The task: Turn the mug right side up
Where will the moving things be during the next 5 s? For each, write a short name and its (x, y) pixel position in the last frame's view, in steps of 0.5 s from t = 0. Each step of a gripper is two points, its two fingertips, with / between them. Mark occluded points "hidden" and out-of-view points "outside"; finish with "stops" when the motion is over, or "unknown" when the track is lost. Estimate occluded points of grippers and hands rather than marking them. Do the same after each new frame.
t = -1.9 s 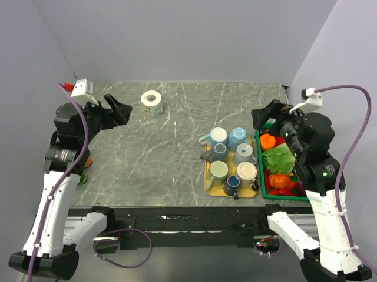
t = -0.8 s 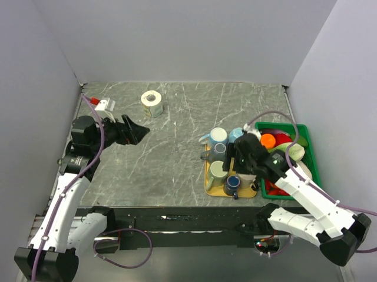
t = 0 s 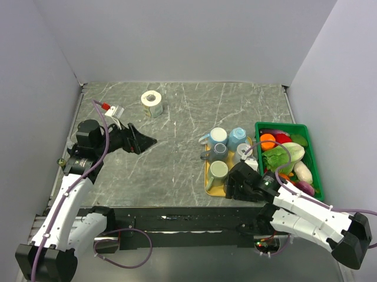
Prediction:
dark blue mug: hidden (232, 186) (232, 186) hidden (232, 184) (216, 162) (194, 141) (176, 127) (170, 126) stops
robot's left gripper: (144, 136)/(156, 140) (144, 138)/(156, 142) (143, 140)/(155, 144) (143, 140)/(155, 144) (143, 140)/(155, 144) (144, 142)/(155, 142) (164, 148)/(166, 150) (170, 145)/(167, 148) (172, 141)/(170, 144) stops
robot's right gripper: (227, 195)/(243, 197) (228, 192)/(238, 193) (229, 193)/(234, 194) (231, 194)/(233, 194) (232, 191)/(234, 191) (225, 175)/(227, 176) (191, 151)/(192, 150) (177, 138)/(178, 137) (171, 138)/(172, 138) (169, 140)/(170, 139) (171, 142)/(172, 141)

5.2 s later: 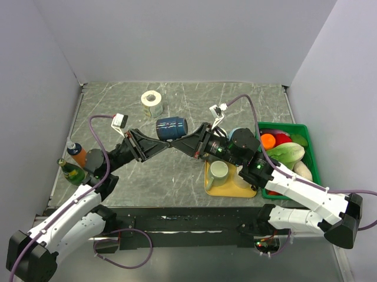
dark blue mug: (172, 129) (172, 129) (170, 127) (164, 121) (145, 119) hidden hidden hidden hidden (110, 140) (110, 140)
robot's left gripper: (170, 142)/(169, 143) (170, 142)/(169, 142) (168, 140)/(168, 140) (162, 131)/(162, 131) (138, 135)/(138, 135) (113, 141)/(114, 141) (109, 142)/(110, 142) (110, 144)/(110, 144) (109, 146)/(110, 146) (101, 145)/(119, 143) (131, 135)/(151, 135)
robot's right gripper: (171, 142)/(172, 142) (171, 143)/(172, 142) (170, 142)/(171, 142) (169, 151)/(179, 149) (192, 150)/(209, 149) (203, 150)/(221, 150) (206, 153)/(224, 153) (207, 149)/(223, 150) (206, 149)/(221, 149) (211, 152)/(227, 154) (213, 165)/(232, 168)

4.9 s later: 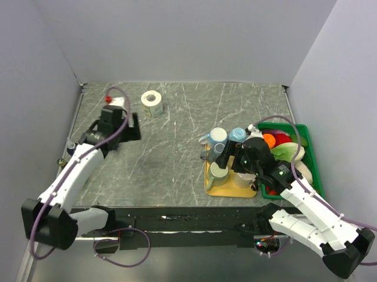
light green mug: (217, 174) (217, 174) (217, 174) (217, 174) (217, 174) hidden (208, 156) (196, 141) (182, 127) (174, 120) (174, 120)
robot's left gripper: (118, 135)/(139, 133) (140, 140)/(158, 143) (139, 137)/(157, 140) (139, 136)/(157, 140) (139, 136)/(157, 140) (140, 137)/(158, 141) (148, 139)/(164, 143) (163, 138)/(170, 144) (170, 134)/(168, 143) (173, 136)/(172, 141) (172, 140)/(172, 140)
robot's right gripper: (216, 161)/(234, 164) (209, 175)/(228, 180) (208, 174)/(223, 182) (210, 177)/(218, 182) (212, 182)/(213, 182) (212, 181)/(213, 182) (206, 169)/(209, 170) (195, 139)/(197, 139) (183, 134)/(185, 133) (172, 138)/(174, 137) (174, 138)/(176, 137)

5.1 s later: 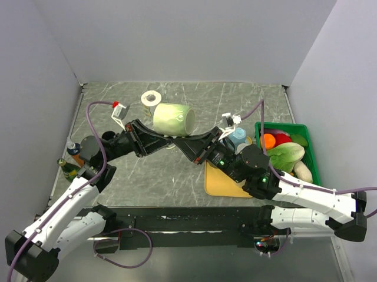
light green mug: (174, 120) (173, 115) (151, 118) hidden hidden hidden (127, 133) (127, 133) hidden hidden hidden
robot's left gripper: (173, 139)/(172, 140) (167, 132)/(168, 132) (146, 134)/(148, 134) (134, 146)/(137, 145) (135, 147)/(137, 147) (129, 146)/(131, 146) (123, 142)/(141, 140) (140, 130)/(160, 131) (151, 137)/(168, 142) stops
robot's right gripper: (174, 138)/(176, 137) (171, 140)/(188, 138) (186, 146)/(206, 146) (191, 153)/(210, 155) (195, 160)/(214, 160) (201, 163)/(220, 163) (205, 166)/(225, 167) (209, 160)/(229, 164) (230, 165)/(251, 170) (239, 173)/(258, 180) (235, 175)/(254, 181)

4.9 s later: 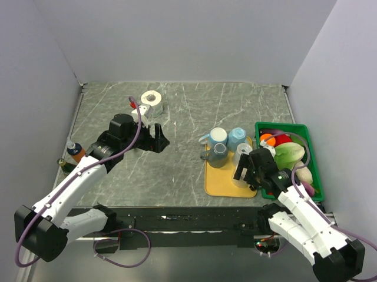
cream mug with black handle: (244, 176) (238, 173) (235, 172) (233, 172) (233, 172) (225, 169) (205, 147) (180, 132) (173, 131) (169, 129) (170, 127)
robot's left gripper: (152, 137)/(169, 142) (152, 137)/(169, 142) (152, 137)/(169, 142) (152, 137)/(169, 142) (152, 137)/(169, 142) (156, 138)/(172, 144) (161, 138)/(173, 146) (168, 150)/(173, 157) (174, 149)/(173, 154) (173, 147)/(172, 148) (172, 145)/(172, 145)
robot's right gripper: (236, 175)/(255, 181) (229, 175)/(247, 180) (228, 178)/(241, 179) (233, 181)/(238, 182) (234, 181)/(236, 181) (228, 180)/(230, 180) (208, 158)/(209, 158) (185, 145)/(186, 145) (178, 147)/(179, 146) (174, 145)/(175, 144) (174, 143)/(175, 142)

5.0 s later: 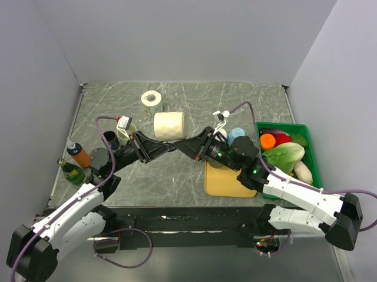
cream mug with black handle: (170, 127) (173, 128) (163, 125) (154, 122) (151, 125) (149, 129) stops
robot's left gripper: (173, 145)/(172, 146) (171, 146)/(172, 146) (159, 137)/(161, 137) (152, 138)/(155, 138) (151, 138)/(153, 138) (147, 142)/(149, 142) (145, 139)/(157, 137) (148, 130)/(167, 128) (172, 138)/(188, 145) (176, 138)/(193, 146) (164, 136)/(182, 145)
robot's right gripper: (174, 143)/(175, 142) (170, 147)/(181, 144) (185, 150)/(202, 151) (198, 150)/(216, 153) (206, 151)/(224, 155) (210, 151)/(227, 156) (209, 154)/(227, 159) (212, 156)/(230, 162) (219, 157)/(238, 164) (227, 154)/(246, 161) (215, 156)/(232, 165)

